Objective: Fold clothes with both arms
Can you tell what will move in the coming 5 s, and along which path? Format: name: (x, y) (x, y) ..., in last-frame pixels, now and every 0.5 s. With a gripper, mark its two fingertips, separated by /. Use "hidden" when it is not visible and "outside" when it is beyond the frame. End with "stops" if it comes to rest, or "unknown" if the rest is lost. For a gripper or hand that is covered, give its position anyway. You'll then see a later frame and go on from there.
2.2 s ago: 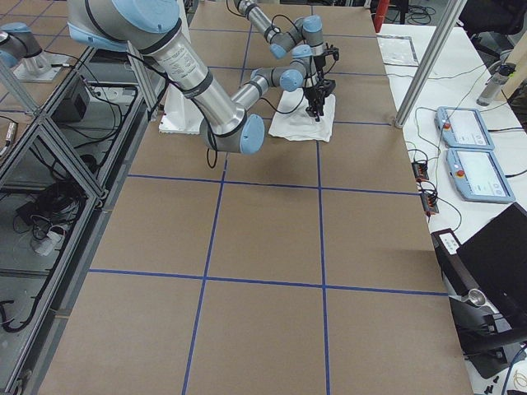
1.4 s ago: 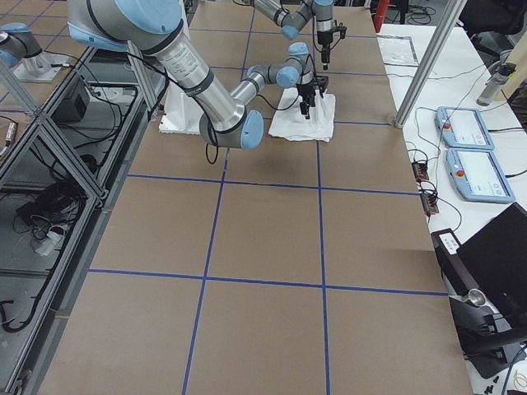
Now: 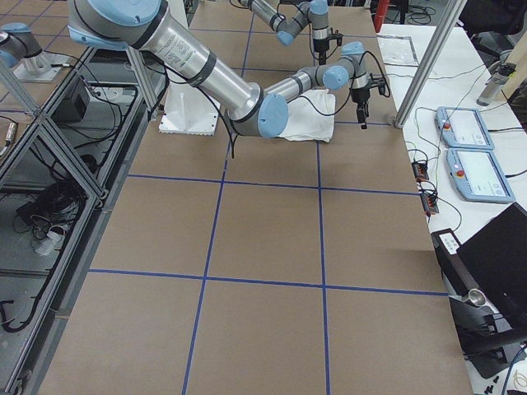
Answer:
robot's left gripper: (324, 71)/(322, 78) (318, 83)/(318, 92) (323, 89)/(325, 99) (336, 84)/(338, 94) (345, 71)/(346, 81) (344, 58)/(343, 66) stops
robot's right gripper: (365, 118)/(364, 129) (359, 116)/(360, 130) (357, 119)/(358, 132) (356, 121)/(357, 135) (347, 121)/(346, 134) (330, 116)/(325, 127) (323, 119)/(318, 128) (323, 121)/(322, 123) (326, 123)/(326, 123) (331, 124)/(330, 125) (329, 119)/(324, 129)

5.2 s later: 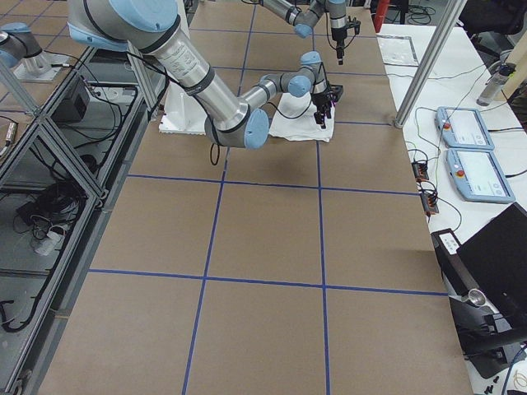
robot's left gripper: (342, 58)/(340, 66) (342, 58)/(340, 66) (342, 58)/(340, 66) (341, 58)/(340, 66) (340, 57)/(339, 64) (337, 53)/(335, 60) (335, 32)/(329, 41) (328, 1)/(321, 11) outside/(296, 0) outside outside
robot's right gripper: (329, 119)/(324, 129) (330, 121)/(325, 129) (329, 125)/(329, 125) (334, 127)/(334, 127) (336, 125)/(335, 129) (339, 115)/(339, 126) (339, 128)/(344, 142) (334, 162)/(343, 180) (305, 192)/(311, 214) (287, 203)/(290, 227) (279, 213)/(282, 238)

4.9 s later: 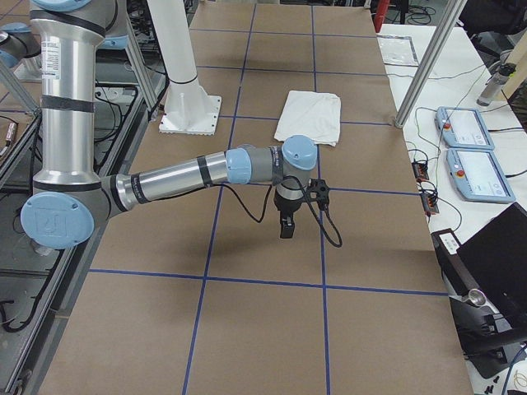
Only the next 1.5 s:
robot's right gripper: (280, 211)/(283, 236) (266, 231)/(267, 257) (258, 238)/(257, 266) (258, 239)/(257, 266)

